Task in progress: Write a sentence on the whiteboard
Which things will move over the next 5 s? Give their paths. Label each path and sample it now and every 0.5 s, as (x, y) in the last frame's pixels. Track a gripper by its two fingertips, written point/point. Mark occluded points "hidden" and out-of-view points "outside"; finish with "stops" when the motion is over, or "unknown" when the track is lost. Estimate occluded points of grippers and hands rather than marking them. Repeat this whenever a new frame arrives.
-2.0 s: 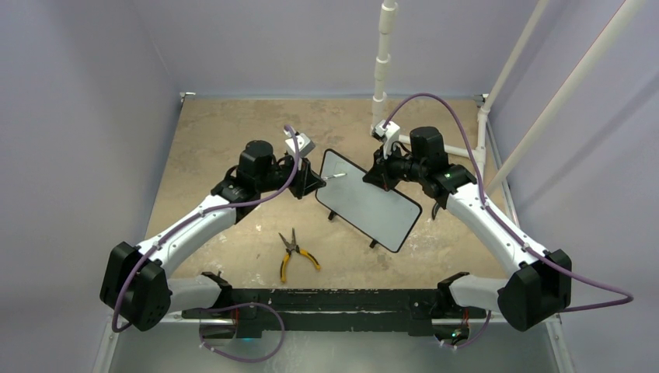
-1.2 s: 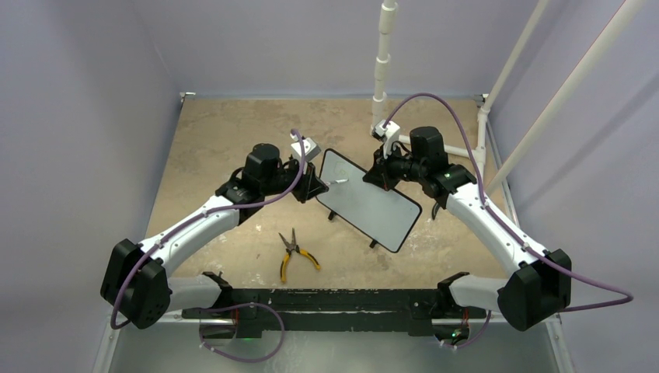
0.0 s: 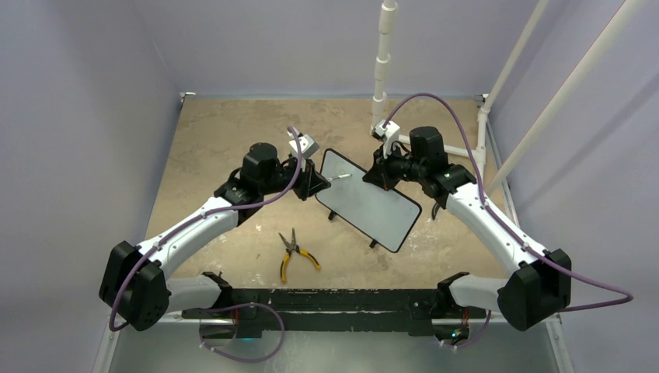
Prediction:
white marker pen: (337, 178) (337, 182) (337, 182) (337, 184) (334, 181) (339, 188) (342, 191) (343, 190) (342, 189) (338, 185) (338, 183)
robot's left gripper: (328, 182)/(330, 184) (329, 186)/(330, 188) (329, 186)/(331, 188) (330, 188)/(332, 190) (325, 182)/(327, 184) (330, 190)/(331, 192) (336, 195)/(337, 197) (336, 193)/(338, 195) (336, 192)/(337, 194) (331, 188)/(333, 190) (332, 185)/(334, 187)

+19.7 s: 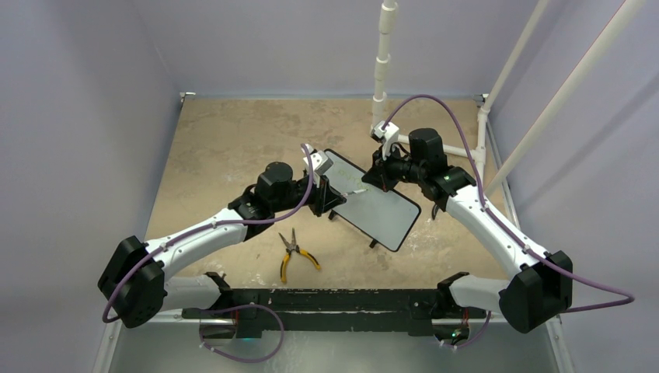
white marker pen: (351, 193) (347, 195) (347, 199) (352, 198) (357, 198) (360, 198) (358, 194) (355, 195) (353, 197) (355, 200) (358, 205)
robot's left gripper: (344, 197)/(346, 199) (341, 202)/(343, 204) (338, 199)/(340, 201) (345, 204)/(347, 206) (350, 199)/(351, 201) (352, 201)/(354, 203) (352, 198)/(354, 200) (347, 198)/(349, 200) (346, 200)/(348, 202) (348, 203)/(350, 205) (351, 208)/(352, 210)

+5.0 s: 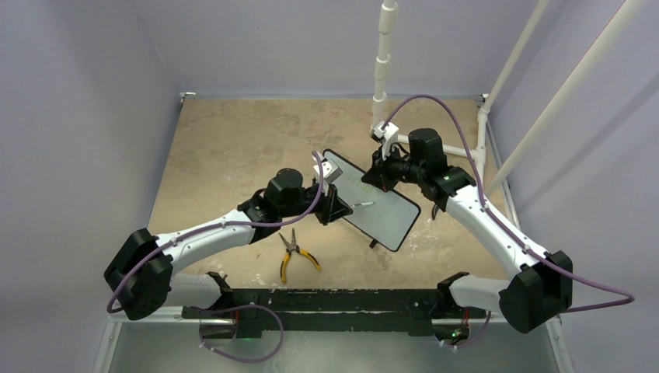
white marker pen: (358, 205) (358, 205) (358, 204) (365, 211) (367, 206) (371, 205) (372, 203) (372, 202) (370, 206) stops
robot's left gripper: (351, 208)/(352, 210) (355, 210)/(356, 212) (351, 208)/(352, 210) (358, 214)/(360, 217) (361, 208)/(362, 210) (364, 208)/(366, 210) (366, 206)/(368, 208) (365, 206)/(367, 208) (362, 210)/(364, 212) stops

